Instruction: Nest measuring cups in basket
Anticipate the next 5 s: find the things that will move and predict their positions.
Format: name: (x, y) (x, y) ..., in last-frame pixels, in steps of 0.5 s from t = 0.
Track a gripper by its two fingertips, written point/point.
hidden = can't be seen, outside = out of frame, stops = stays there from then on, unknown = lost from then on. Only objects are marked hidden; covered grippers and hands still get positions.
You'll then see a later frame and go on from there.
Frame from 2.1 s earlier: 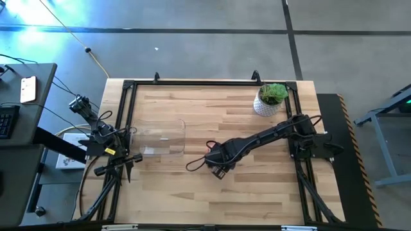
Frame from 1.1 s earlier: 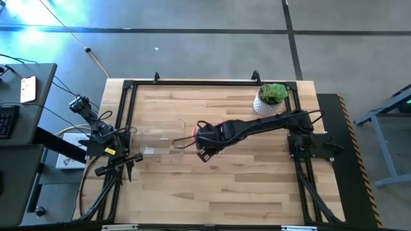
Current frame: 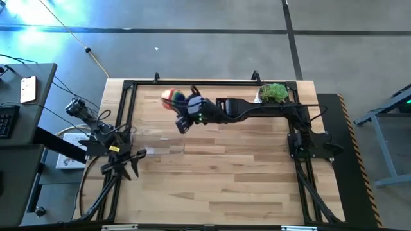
nested colorful measuring cups: (175, 100) (167, 84) (164, 96) (161, 114) (160, 118) (159, 111) (158, 106) (159, 104) (159, 104) (159, 103) (160, 101)
robot's left gripper: (137, 178)/(131, 181) (144, 172)/(139, 175) (144, 168)/(139, 171) (144, 168)/(139, 171) (139, 164)/(132, 167) (135, 161)/(129, 164) (142, 154)/(139, 158) (138, 154)/(137, 157) (142, 153)/(139, 158) (144, 153)/(143, 157) (150, 152)/(147, 157)
robot's right gripper: (179, 116)/(183, 113) (168, 99)/(173, 96) (162, 108)/(166, 104) (164, 130)/(167, 126) (167, 138)/(170, 135) (162, 120)/(165, 116) (166, 119)/(169, 115) (166, 118)/(169, 114) stops

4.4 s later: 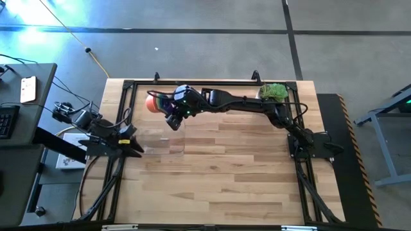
nested colorful measuring cups: (159, 103) (160, 101) (161, 99) (161, 97) (162, 95) (162, 95) (162, 96) (162, 95) (162, 94) (164, 88) (167, 84)
clear plastic container: (158, 137) (158, 137) (158, 137) (158, 137) (158, 137) (158, 137) (158, 137) (158, 137) (160, 139) (166, 142) (172, 143)
robot's left gripper: (143, 152)/(141, 156) (149, 152)/(147, 157) (153, 144)/(151, 149) (156, 133)/(157, 138) (145, 118)/(147, 122) (134, 115)/(138, 118) (128, 116)/(132, 119) (128, 119)/(132, 122) (129, 120)/(133, 124) (137, 123)/(141, 126) (144, 125)/(148, 128)
robot's right gripper: (167, 116)/(170, 112) (167, 115)/(170, 111) (167, 114)/(171, 110) (169, 109)/(172, 105) (169, 108)/(172, 104) (169, 108)/(172, 105) (169, 109)/(172, 105) (169, 109)/(172, 105) (169, 107)/(172, 103) (171, 101)/(174, 98) (172, 98)/(175, 95)

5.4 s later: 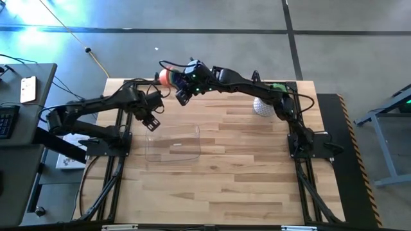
nested colorful measuring cups: (171, 78) (173, 84) (166, 108) (166, 128) (173, 139) (177, 145) (177, 146) (178, 147) stops
robot's left gripper: (145, 118)/(149, 121) (137, 107)/(141, 111) (132, 104)/(137, 107) (134, 102)/(138, 105) (134, 102)/(139, 105) (134, 103)/(139, 105) (135, 104)/(139, 106) (135, 104)/(139, 106) (135, 104)/(139, 106) (134, 103)/(138, 106) (138, 99)/(140, 102)
robot's right gripper: (177, 93)/(181, 89) (179, 99)/(183, 95) (175, 120)/(178, 115) (176, 138)/(178, 133) (183, 146)/(184, 140) (188, 151)/(189, 146) (188, 152)/(189, 147) (188, 152)/(189, 147) (187, 153)/(189, 146) (184, 151)/(187, 143) (176, 138)/(180, 129)

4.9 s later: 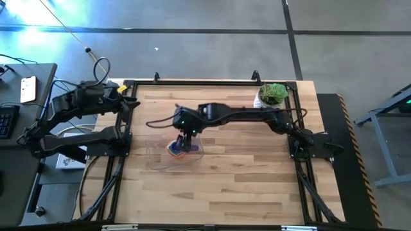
nested colorful measuring cups: (179, 149) (179, 149) (179, 149) (179, 149) (179, 149) (179, 149) (178, 149) (171, 149) (165, 150) stops
clear plastic container: (175, 150) (175, 150) (175, 150) (175, 150) (175, 150) (175, 150) (173, 150) (165, 150) (158, 150) stops
robot's left gripper: (137, 100)/(140, 103) (148, 105)/(149, 109) (156, 108)/(157, 112) (160, 113)/(160, 117) (161, 115)/(161, 119) (161, 115)/(161, 120) (161, 115)/(161, 120) (161, 116)/(161, 121) (161, 116)/(161, 121) (161, 116)/(161, 121) (162, 120)/(162, 125)
robot's right gripper: (178, 142)/(181, 133) (178, 118)/(183, 109) (188, 112)/(193, 102) (195, 114)/(202, 106) (205, 127)/(214, 121) (207, 139)/(215, 135) (205, 147)/(213, 144) (195, 150)/(203, 148) (187, 154)/(195, 153) (187, 153)/(195, 151) (202, 135)/(209, 130)

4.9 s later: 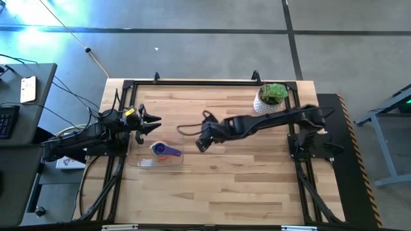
robot's right gripper: (199, 140)/(206, 135) (211, 123)/(216, 114) (240, 117)/(243, 109) (251, 126)/(252, 119) (254, 130)/(255, 124) (255, 136)/(254, 129) stops

